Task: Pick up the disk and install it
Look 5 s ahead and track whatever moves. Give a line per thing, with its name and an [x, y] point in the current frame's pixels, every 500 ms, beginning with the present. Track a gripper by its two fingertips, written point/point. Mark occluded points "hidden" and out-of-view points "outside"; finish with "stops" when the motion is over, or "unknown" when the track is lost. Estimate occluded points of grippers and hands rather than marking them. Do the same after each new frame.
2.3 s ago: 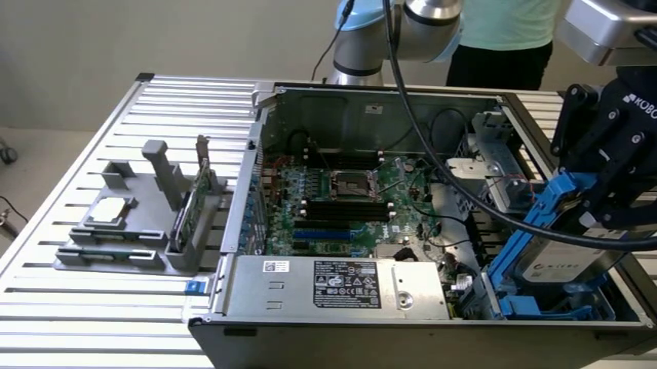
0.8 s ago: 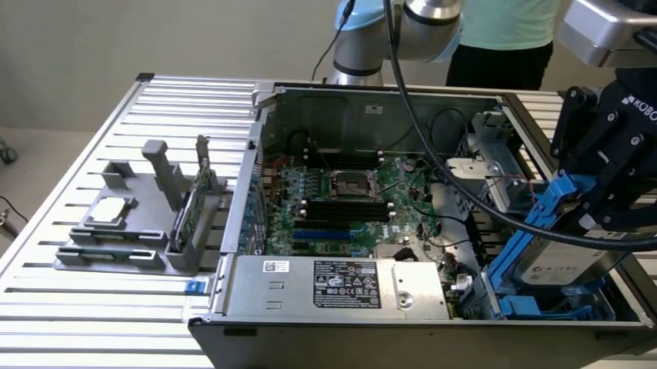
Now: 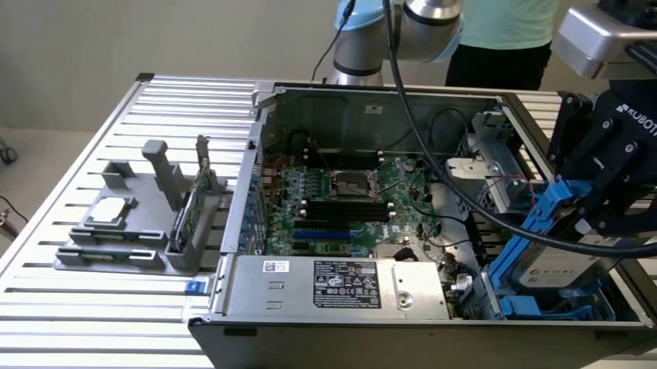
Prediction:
disk in blue caddy: [556, 242] [554, 246] [552, 249] [550, 252] [548, 256] [546, 260] [543, 263] [541, 266] [538, 270] [535, 275] [531, 282]
gripper: [543, 225]/[554, 246] [541, 228]/[552, 249] [538, 231]/[549, 252] [535, 235]/[546, 255] [532, 239]/[542, 259] [529, 242]/[539, 262] [526, 245]/[536, 265] [522, 249]/[532, 269] [519, 253]/[528, 273] [515, 257]/[524, 276] [512, 260]/[521, 280]

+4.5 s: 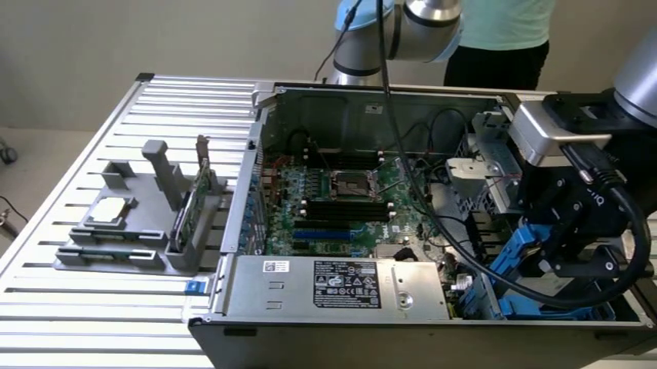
disk in blue caddy: [535, 275] [531, 282] [527, 289] [524, 294] stops

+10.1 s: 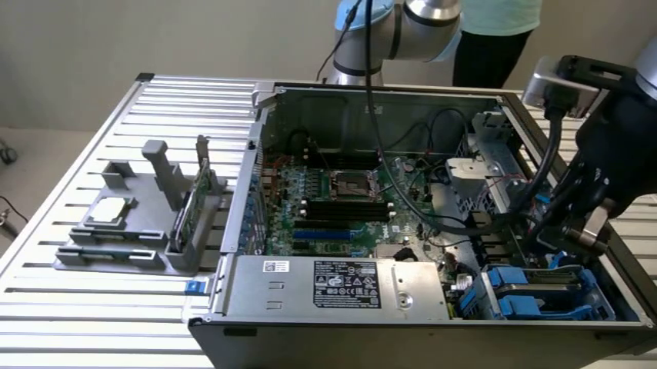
gripper: [529, 253]/[529, 255] [535, 246]/[534, 249] [539, 242]/[538, 244] [544, 237]/[544, 239] [552, 232]/[551, 234] [556, 231]/[555, 233] stops

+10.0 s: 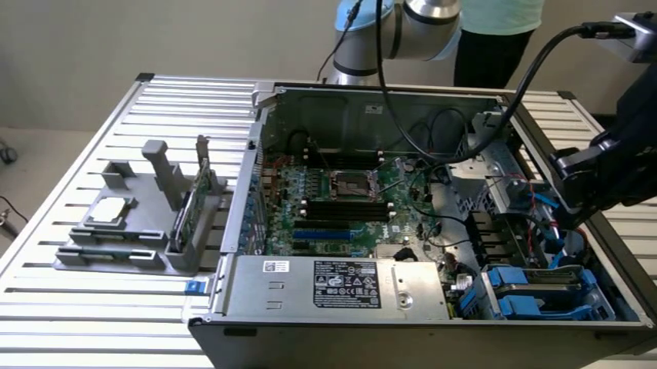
gripper: [559, 227]/[556, 227] [560, 227]/[557, 227] [560, 227]/[557, 226] [561, 226]/[558, 226] [563, 226]/[559, 226] [567, 227]/[564, 226] [573, 227]/[570, 227] [577, 230]/[574, 229] [580, 234]/[576, 233] [579, 240]/[576, 239] [583, 246]/[571, 244]

